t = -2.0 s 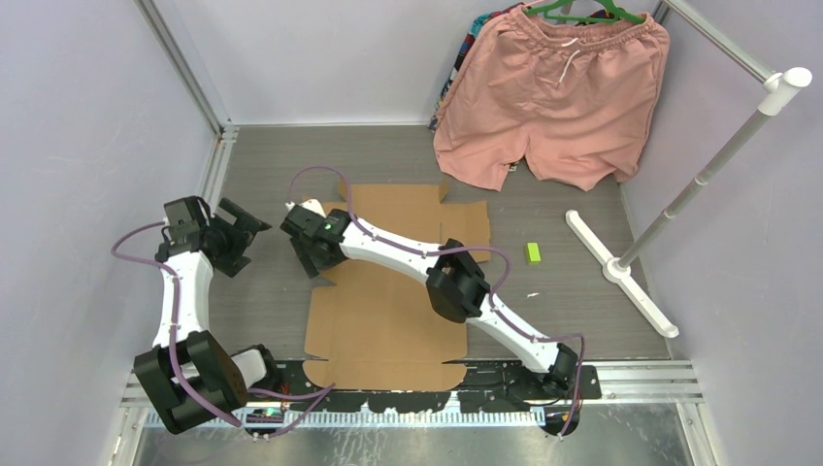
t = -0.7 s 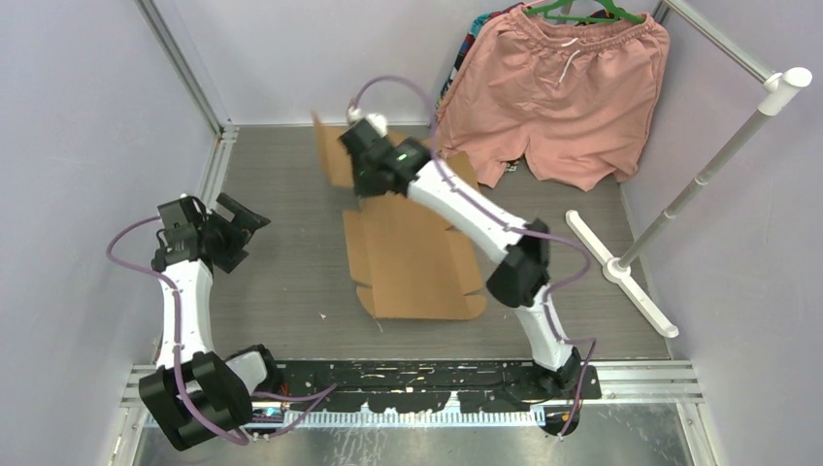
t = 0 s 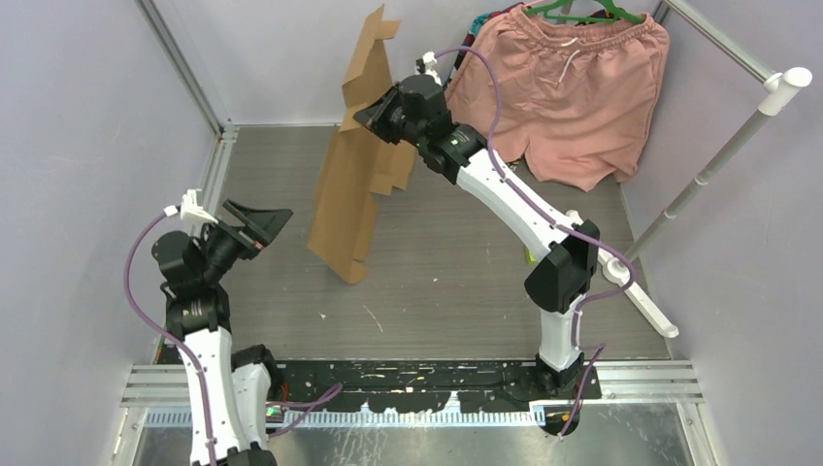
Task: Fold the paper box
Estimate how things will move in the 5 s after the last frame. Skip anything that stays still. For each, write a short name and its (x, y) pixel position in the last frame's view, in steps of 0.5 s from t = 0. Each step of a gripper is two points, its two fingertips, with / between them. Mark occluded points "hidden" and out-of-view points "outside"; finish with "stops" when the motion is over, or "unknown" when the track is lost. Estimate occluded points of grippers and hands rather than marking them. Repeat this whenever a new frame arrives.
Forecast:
brown cardboard box blank: (360, 157) (355, 135) (351, 136) (351, 133) (348, 140) (344, 157) (351, 174) (372, 224) (377, 237) stops
robot's left gripper: (273, 224)/(288, 209) (279, 226)/(294, 218) (278, 225)/(297, 218) (294, 225)/(322, 219) (276, 221)/(312, 214) (282, 210)/(309, 206) (267, 171)/(293, 165) (266, 170)/(303, 162) (272, 208)/(311, 195) (275, 213)/(312, 199) (282, 216)/(315, 200)
robot's right gripper: (359, 115)/(359, 115) (367, 87)/(367, 88) (358, 92)/(358, 92) (353, 98)/(353, 98) (350, 108)/(351, 108) (349, 114)/(349, 114) (347, 103)/(360, 121) (390, 116)/(411, 129) (427, 241)/(453, 243) (438, 260)/(462, 263) (431, 260)/(451, 264)

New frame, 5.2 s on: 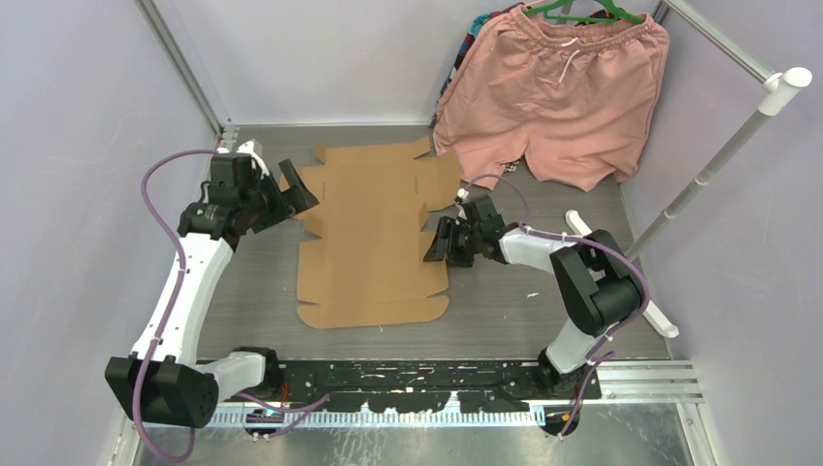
brown cardboard box blank: (373, 236) (355, 232) (342, 216) (335, 183) (331, 177) (327, 178) (324, 179) (322, 180) (329, 173) (345, 191) (374, 208)
robot's left gripper: (282, 216)/(316, 200) (284, 220)/(317, 204) (284, 217)/(315, 200) (288, 227)/(316, 207) (303, 254)/(322, 227) (301, 246)/(317, 216) (302, 248)/(311, 221) (303, 237)/(306, 231) (281, 204)/(285, 199) (276, 196)/(281, 193) (291, 205)/(298, 204)
robot's right gripper: (425, 259)/(442, 263) (418, 267)/(420, 267) (394, 235)/(395, 236) (377, 208)/(378, 209) (372, 199)/(372, 200) (373, 206)/(373, 207) (369, 207)/(370, 208) (367, 214)/(368, 215) (370, 207)/(379, 222) (415, 194)/(430, 206) (436, 197)/(453, 209)

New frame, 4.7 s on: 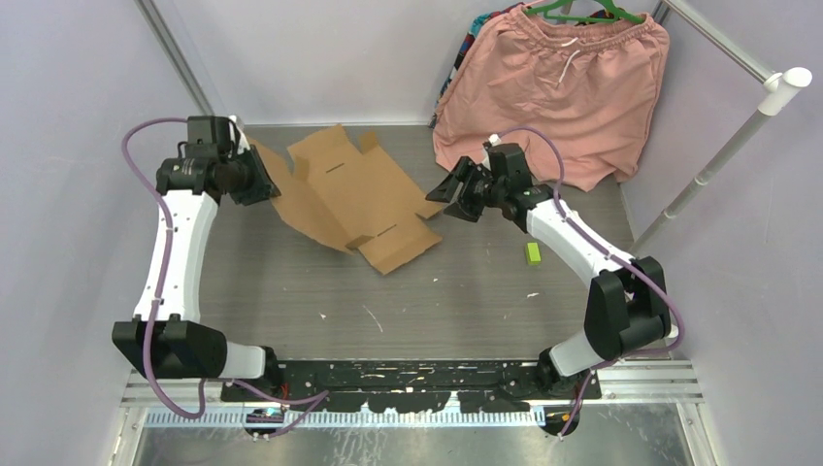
brown cardboard box blank: (351, 198) (386, 213) (383, 219) (385, 220) (387, 220) (386, 220) (374, 224) (365, 227) stops
robot's left gripper: (274, 195)/(280, 192) (301, 204)/(307, 204) (298, 186)/(304, 188) (300, 179)/(307, 181) (306, 178)/(313, 180) (312, 168)/(318, 171) (314, 162)/(321, 165) (238, 207)/(262, 194) (232, 221)/(255, 203) (243, 228)/(264, 209) (234, 242)/(257, 213)
robot's right gripper: (428, 197)/(444, 210) (438, 200)/(456, 211) (450, 200)/(469, 212) (453, 209)/(471, 220) (452, 214)/(470, 226) (455, 208)/(474, 219) (454, 218)/(469, 227) (448, 213)/(466, 220) (374, 250)/(394, 254) (351, 255)/(372, 264) (350, 249)/(369, 231)

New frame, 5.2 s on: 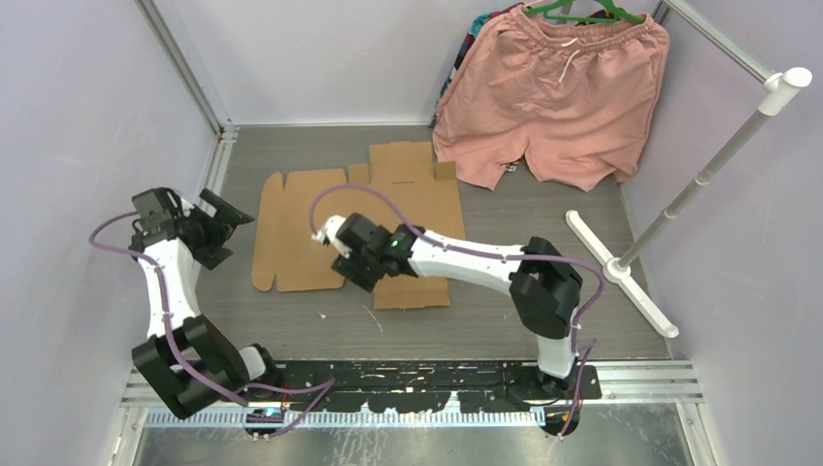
brown cardboard box blank: (365, 227) (365, 227) (365, 226) (369, 221) (380, 211) (389, 204) (399, 205) (405, 207) (409, 216) stops
robot's left gripper: (232, 250)/(251, 218) (225, 259)/(234, 224) (224, 256)/(230, 220) (224, 253)/(230, 217) (225, 248)/(230, 213) (252, 235)/(257, 203) (273, 210)/(281, 183) (287, 216)/(297, 191) (308, 214)/(321, 192) (311, 208)/(320, 196) (326, 212)/(326, 212)
robot's right gripper: (361, 278)/(374, 255) (337, 303)/(342, 276) (330, 298)/(333, 272) (325, 278)/(327, 263) (339, 261)/(340, 256) (349, 236)/(350, 236) (365, 242)/(366, 242) (371, 246)/(372, 245) (371, 260)/(372, 259) stops

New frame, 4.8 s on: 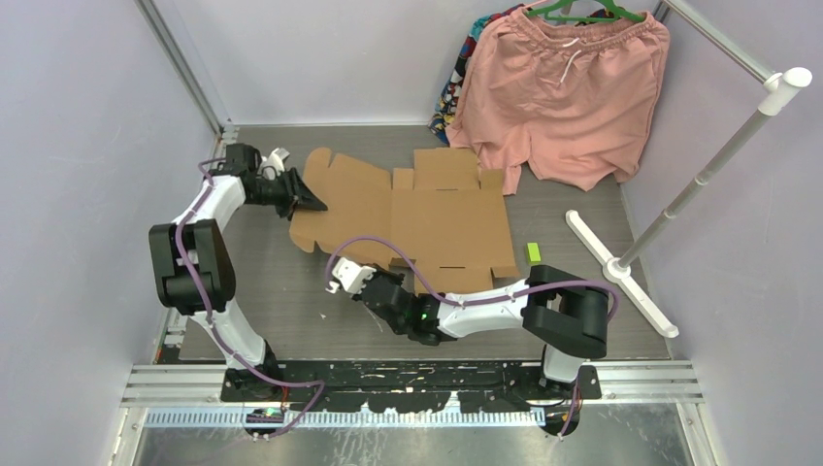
brown cardboard box blank: (410, 218) (397, 213) (378, 212) (369, 220) (378, 229) (388, 231) (381, 228) (383, 223) (376, 219) (362, 214) (362, 208)
robot's left gripper: (323, 213)/(327, 208) (323, 209)/(323, 208) (304, 188)/(304, 187) (300, 190)/(301, 190) (319, 191)/(320, 192) (333, 182)/(334, 182) (328, 182)/(329, 183) (330, 178)/(331, 179) (335, 167)/(336, 168) (335, 153)/(335, 154) (356, 152)/(357, 154)
robot's right gripper: (374, 263)/(374, 262) (368, 269)/(380, 255) (395, 227)/(427, 210) (433, 215)/(465, 205) (464, 212)/(495, 212) (467, 238)/(496, 240) (462, 251)/(490, 256) (446, 258)/(467, 267) (441, 250)/(460, 260) (432, 246)/(448, 256) (425, 241)/(440, 252)

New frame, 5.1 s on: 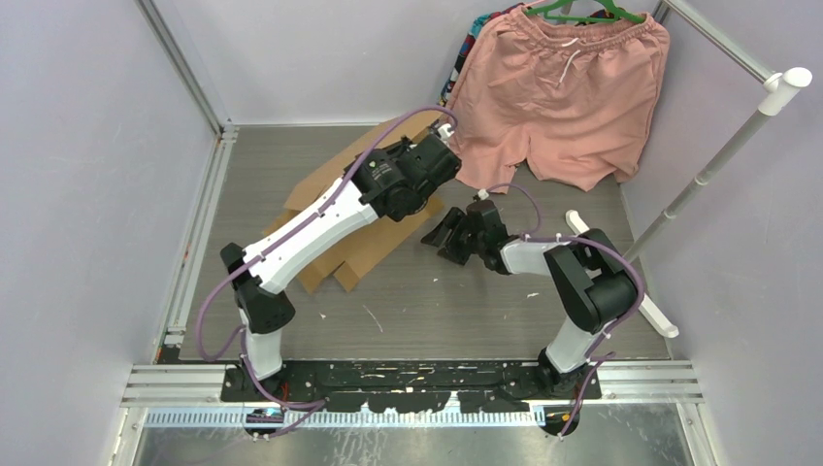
brown cardboard box blank: (363, 206) (373, 211) (379, 216) (377, 214) (372, 204) (374, 202) (382, 206) (383, 207) (380, 201) (371, 197) (370, 197)
robot's left gripper: (360, 156)/(361, 158) (366, 166)/(367, 168) (371, 172)/(372, 174) (371, 172)/(372, 174) (373, 171)/(374, 173) (385, 191)/(387, 193) (396, 210)/(397, 211) (401, 215)/(402, 217) (400, 211)/(401, 212) (393, 215)/(394, 216) (393, 214)/(394, 215)
robot's right gripper: (423, 240)/(438, 251) (403, 229)/(409, 236) (389, 233)/(394, 238) (386, 230)/(391, 235) (376, 217)/(381, 222) (382, 213)/(386, 219) (386, 215)/(390, 220) (391, 222)/(394, 226) (379, 202)/(382, 205) (386, 207)/(388, 211) (392, 212)/(395, 216)

